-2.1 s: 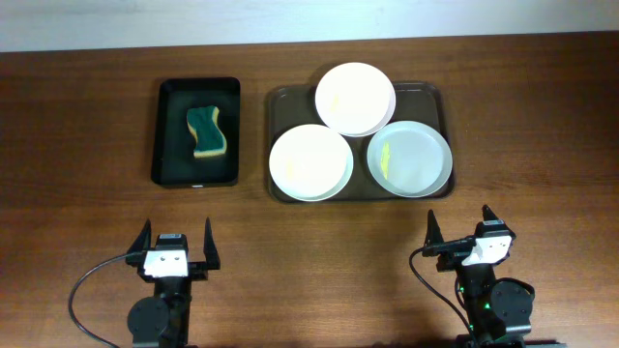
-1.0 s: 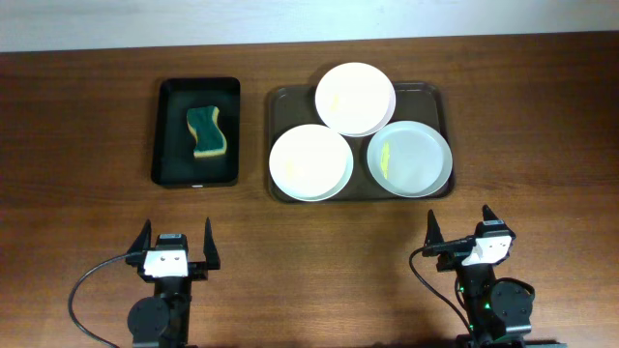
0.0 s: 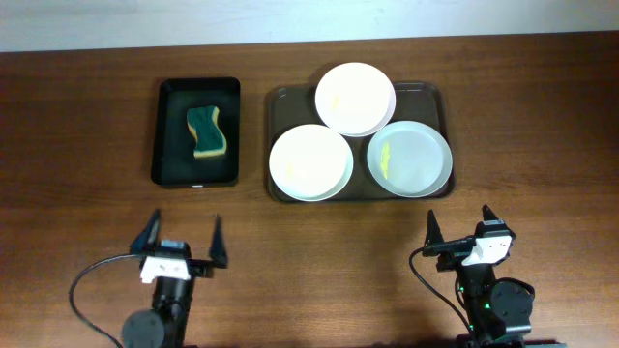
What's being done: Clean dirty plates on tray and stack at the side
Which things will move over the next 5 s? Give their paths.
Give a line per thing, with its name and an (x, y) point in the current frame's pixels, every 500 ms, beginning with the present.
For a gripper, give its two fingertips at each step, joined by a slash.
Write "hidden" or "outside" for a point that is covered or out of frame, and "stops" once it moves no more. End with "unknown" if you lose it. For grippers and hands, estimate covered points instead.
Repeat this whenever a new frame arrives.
robot's left gripper: (165, 207)/(221, 215) (193, 209)/(252, 245) (180, 134)/(233, 157) (153, 139)/(205, 127) (173, 116)/(219, 104) (187, 137)/(227, 126) (202, 141)/(228, 132) (201, 136)/(225, 129) (205, 120)/(206, 120) (197, 142)/(224, 134) (198, 137)/(225, 128)

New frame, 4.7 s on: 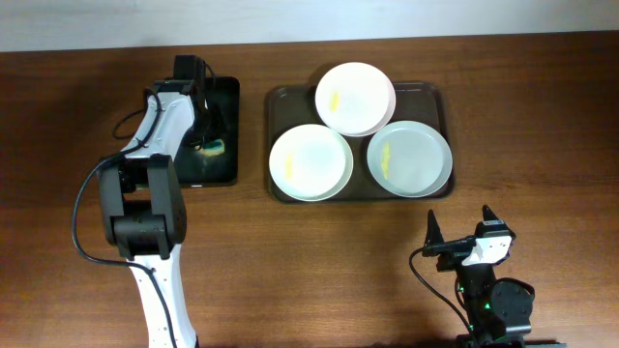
green and yellow sponge: (208, 136) (205, 134) (202, 136) (194, 122) (195, 115) (200, 127) (187, 104) (288, 163) (303, 163) (318, 162) (324, 161)
robot's left gripper: (210, 138)/(214, 137) (190, 134)/(224, 122) (203, 127)/(204, 127) (195, 118)/(197, 118) (198, 115)/(199, 114) (191, 121)/(192, 121) (184, 94)/(185, 94) (293, 155)/(294, 155) (327, 162)/(328, 162) (307, 156)/(338, 149) (247, 144)/(289, 129)
robot's right gripper: (432, 212)/(482, 207) (432, 212)/(482, 207) (432, 212)/(482, 207) (432, 212)/(482, 207) (432, 212)/(482, 207) (432, 212)/(482, 207) (432, 212)/(482, 207) (432, 212)/(482, 207) (432, 212)/(482, 207) (432, 212)/(482, 207) (434, 218)/(489, 193)

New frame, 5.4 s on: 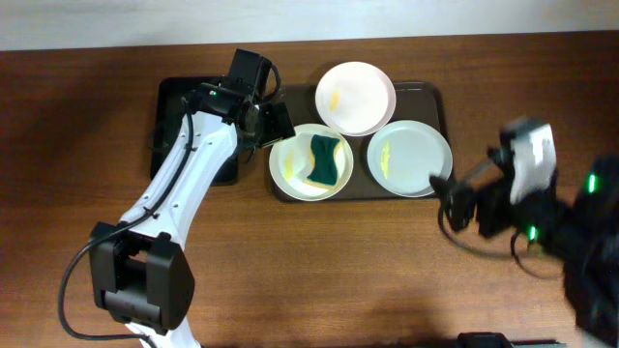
green and yellow sponge: (324, 161) (324, 161) (324, 161) (324, 162) (324, 162) (324, 162) (324, 165) (318, 166) (294, 156) (284, 144) (308, 152)
robot's left gripper: (240, 145)/(285, 129) (253, 146)/(293, 134) (254, 146)/(294, 134) (258, 146)/(290, 137) (295, 160)/(323, 154) (311, 165)/(335, 163) (316, 168)/(338, 169) (317, 166)/(317, 166) (289, 165)/(289, 165) (270, 154)/(270, 154) (316, 152)/(316, 152)
robot's right gripper: (430, 174)/(482, 148) (374, 135)/(396, 136) (354, 153)/(364, 154) (352, 157)/(354, 157) (349, 161)/(349, 161) stops

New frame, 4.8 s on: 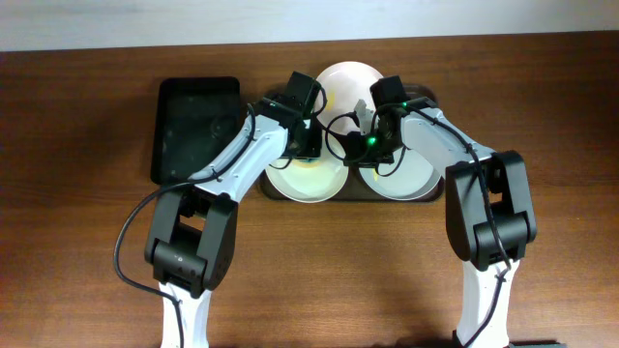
green and yellow sponge: (306, 148) (310, 159) (292, 159) (282, 155) (307, 168) (276, 156) (245, 143) (232, 138) stops
cream white plate: (307, 164) (312, 165) (304, 164) (309, 164) (313, 164) (300, 157) (286, 150) (280, 149) (280, 153) (280, 157) (308, 141)
robot's left gripper: (307, 148)/(307, 148) (312, 158)/(312, 158) (287, 162)/(287, 162) (285, 155)/(285, 155) (306, 170)/(306, 170) (256, 156)/(256, 156) (234, 134)/(234, 134) (225, 137)/(225, 137) stops
robot's right gripper: (346, 164)/(346, 164) (354, 162)/(354, 162) (346, 161)/(346, 160) (351, 159)/(351, 159) (354, 159)/(354, 159) (354, 158)/(354, 158) (350, 156)/(351, 156) (308, 162)/(339, 153) (308, 151)/(335, 144) (317, 151)/(317, 151) (344, 124)/(344, 124)

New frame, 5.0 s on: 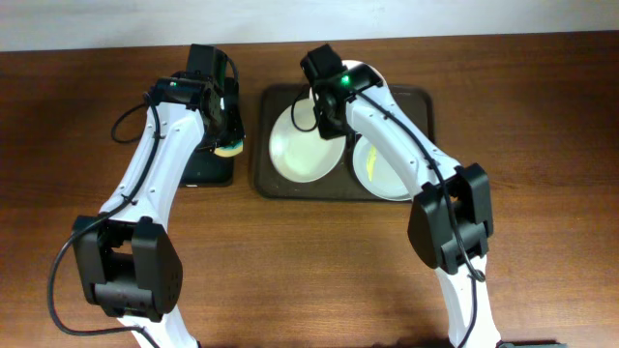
green and yellow sponge: (227, 139) (219, 137) (213, 137) (213, 138) (213, 139) (215, 138) (227, 133) (242, 142) (246, 143) (253, 130) (291, 134)
cream white plate: (308, 141) (327, 108) (326, 91) (352, 90) (454, 86) (487, 124) stops
pale pink plate: (349, 97) (349, 97) (349, 97) (349, 97) (349, 97) (349, 97) (349, 97) (349, 97) (343, 98) (300, 138) (305, 147)
robot's left gripper: (225, 137)/(225, 137) (216, 135)/(216, 135) (209, 135)/(209, 135) (210, 137)/(210, 137) (210, 138)/(210, 138) (210, 138)/(210, 138) (234, 135)/(234, 135) (245, 143)/(245, 143) (245, 141)/(245, 141) (254, 126)/(254, 126) (293, 131)/(293, 131)
robot's right gripper: (344, 124)/(344, 124) (348, 79)/(348, 79) (334, 65)/(335, 65) (359, 85)/(359, 85) (520, 98)/(520, 98) (507, 135)/(525, 149) (370, 77)/(407, 81) (376, 96)/(402, 98) (379, 103)/(379, 103) (338, 136)/(338, 136) (343, 148)/(343, 148)

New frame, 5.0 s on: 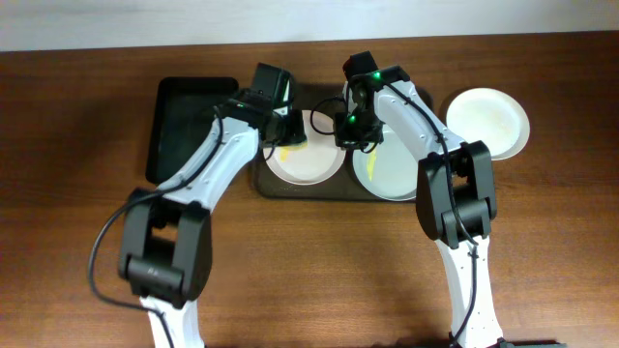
green and yellow sponge: (291, 134) (302, 144) (287, 146) (280, 134) (306, 152) (280, 155) hidden hidden (213, 130) stops
pale pink plate: (305, 147) (304, 147) (301, 148) (304, 149) (304, 149) (301, 149) (309, 140) (317, 109) (325, 64) (334, 74) (446, 76)
robot's left gripper: (293, 131)/(293, 131) (308, 149)/(308, 149) (277, 148)/(277, 148) (284, 131)/(284, 131) (307, 148)/(307, 148) (271, 151)/(271, 151) (243, 134)/(243, 134) (204, 123)/(204, 123) (207, 127)/(207, 127) stops
robot's right gripper: (343, 148)/(343, 148) (343, 148)/(343, 148) (339, 148)/(339, 148) (342, 147)/(343, 147) (342, 147)/(343, 147) (339, 147)/(339, 147) (342, 144)/(343, 144) (355, 65)/(355, 65) (335, 40)/(336, 40) (341, 56)/(341, 55) (496, 82)/(496, 82)

